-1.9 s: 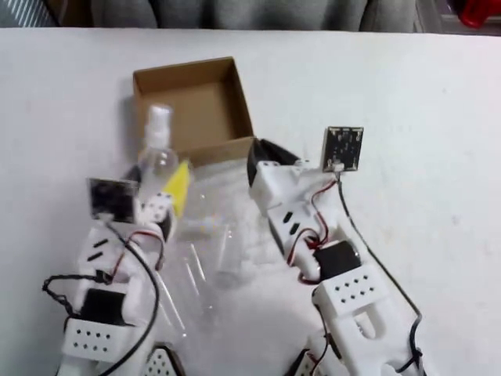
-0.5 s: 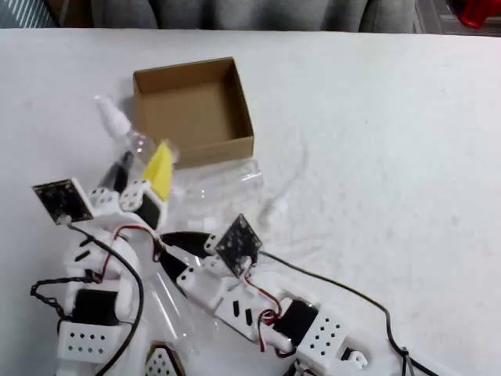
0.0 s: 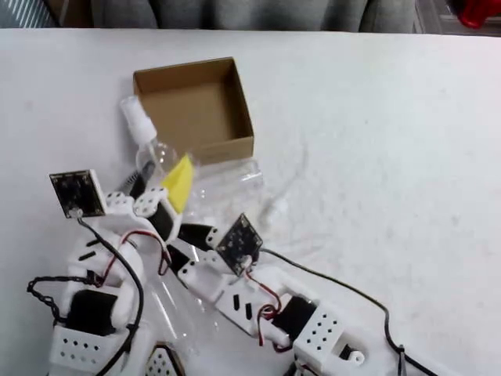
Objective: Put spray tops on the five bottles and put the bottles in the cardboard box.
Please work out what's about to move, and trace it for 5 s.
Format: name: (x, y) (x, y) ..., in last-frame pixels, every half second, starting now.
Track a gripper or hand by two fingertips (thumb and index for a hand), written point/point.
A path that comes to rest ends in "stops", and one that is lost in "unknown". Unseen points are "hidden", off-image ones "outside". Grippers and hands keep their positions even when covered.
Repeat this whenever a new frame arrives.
clear bottle with spray top: (153, 153) (154, 168) (152, 154) (150, 140) (150, 112) (159, 78) (155, 69) (151, 69) stops
left gripper: (150, 162)/(188, 154) (147, 172)/(188, 168) (142, 155)/(182, 149) (136, 138)/(177, 130) (129, 114)/(175, 106) (146, 81)/(185, 76) (143, 73)/(177, 68) (140, 71)/(171, 66) stops
right gripper: (161, 240)/(170, 226) (162, 241)/(171, 227) (175, 224)/(183, 213) (189, 206)/(195, 200) (204, 188)/(210, 186) stops
human hand: outside outside outside outside outside outside outside outside (58, 361)/(62, 346) (61, 365)/(65, 352) (62, 368)/(66, 356)

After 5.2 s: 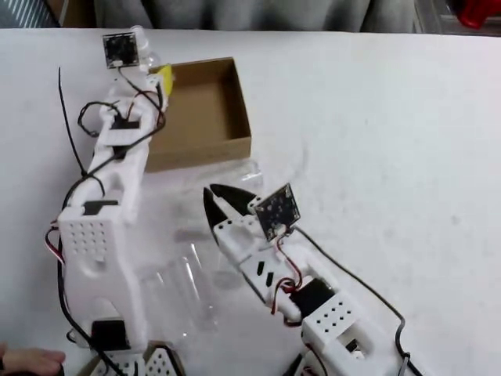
left gripper: (138, 69)/(170, 64) (136, 68)/(178, 66) (135, 68)/(180, 67) (128, 62)/(175, 57) (120, 57)/(170, 49) (114, 55)/(167, 45) (111, 109)/(165, 101) (102, 174)/(152, 164) (87, 213)/(119, 201) (92, 226)/(109, 225) (94, 227)/(108, 230)
right gripper: (205, 187)/(211, 185) (205, 187)/(211, 185) (205, 187)/(211, 185) (205, 187)/(211, 185) (205, 187)/(211, 185) (205, 187)/(211, 185) (206, 187)/(211, 184) (212, 183)/(217, 181) (224, 176)/(230, 174) (251, 163)/(258, 162) (257, 152)/(266, 150)
human hand: (61, 368)/(65, 356) (57, 370)/(62, 358) (47, 368)/(54, 355) (33, 371)/(43, 357) (25, 374)/(37, 360) outside outside outside outside outside outside

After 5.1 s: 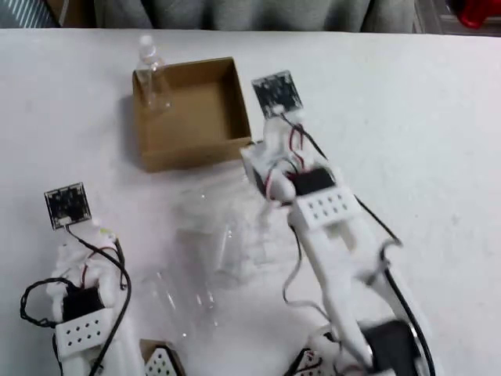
left gripper: (94, 227)/(108, 230) (94, 227)/(108, 230) (93, 227)/(107, 230) (93, 227)/(107, 229) (91, 223)/(105, 225) (89, 201)/(105, 203) (95, 160)/(118, 161) (101, 119)/(131, 120) (118, 104)/(146, 104) (131, 114)/(158, 116) (139, 119)/(166, 121)
right gripper: (257, 150)/(266, 148) (247, 150)/(257, 147) (247, 150)/(256, 146) (245, 154)/(255, 151) (276, 159)/(285, 157) (327, 174)/(337, 173) (339, 202)/(349, 201) (351, 229)/(361, 229) (353, 235)/(362, 235) stops

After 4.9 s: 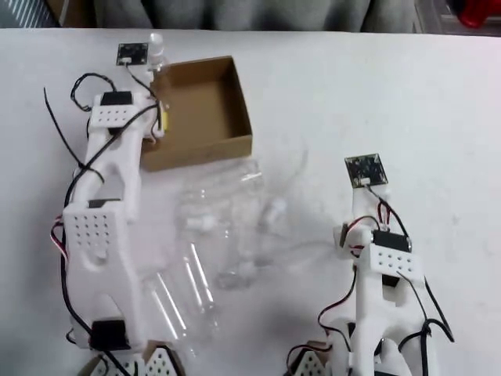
left gripper: (139, 119)/(167, 121) (139, 119)/(164, 121) (139, 119)/(165, 121) (134, 108)/(163, 109) (133, 113)/(162, 114) (130, 122)/(159, 124) (123, 131)/(154, 133) (121, 145)/(153, 146) (124, 140)/(154, 140) (132, 134)/(159, 128) (142, 136)/(166, 133)

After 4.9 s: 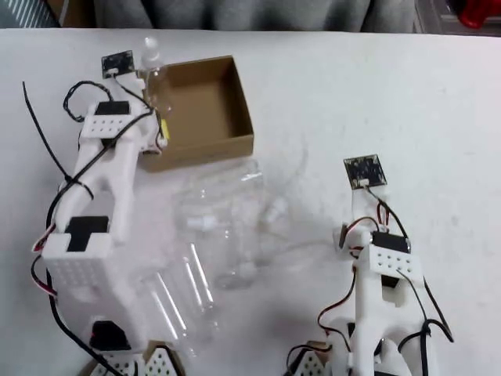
clear bottle with spray top: (156, 78) (156, 78) (156, 78) (156, 78) (163, 78) (170, 80) (181, 92) (186, 101) stops
cardboard box: (193, 113) (193, 113) (193, 113) (193, 113) (200, 112) (206, 115) (217, 128) (224, 137) stops
clear plastic bottle: (222, 184) (222, 184) (222, 184) (222, 184) (222, 184) (222, 184) (225, 195) (227, 204) stops
clear plastic bottle: (230, 249) (230, 249) (230, 249) (230, 249) (230, 249) (230, 249) (231, 254) (232, 259) stops
left gripper: (142, 136)/(168, 132) (145, 139)/(157, 136) (145, 139)/(153, 137) (146, 139)/(153, 137) (153, 141)/(160, 140) (158, 143)/(164, 142) (167, 155)/(173, 155) (172, 163)/(179, 164) (173, 164)/(211, 172) (169, 155)/(207, 165) (149, 176)/(188, 191)

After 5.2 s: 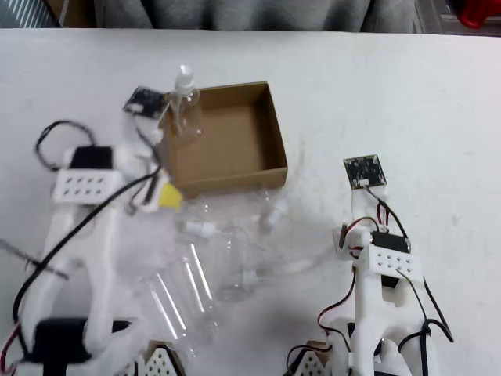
clear plastic bottle: (164, 308) (164, 308) (164, 308) (164, 308) (164, 308) (162, 305) (158, 293) (156, 277) (150, 263) (141, 248) (140, 247)
left gripper: (141, 184)/(181, 201) (90, 212)/(129, 227) (58, 217)/(100, 225) (49, 211)/(91, 222) (45, 209)/(91, 221) stops
right gripper: (352, 236)/(362, 236) (352, 237)/(362, 237) (314, 255)/(322, 253) (212, 310)/(215, 303) (162, 366)/(164, 359) (145, 373)/(147, 364) (148, 363)/(150, 353) (160, 348)/(162, 338) (163, 322)/(166, 312) (184, 282)/(189, 272) (211, 260)/(218, 251)

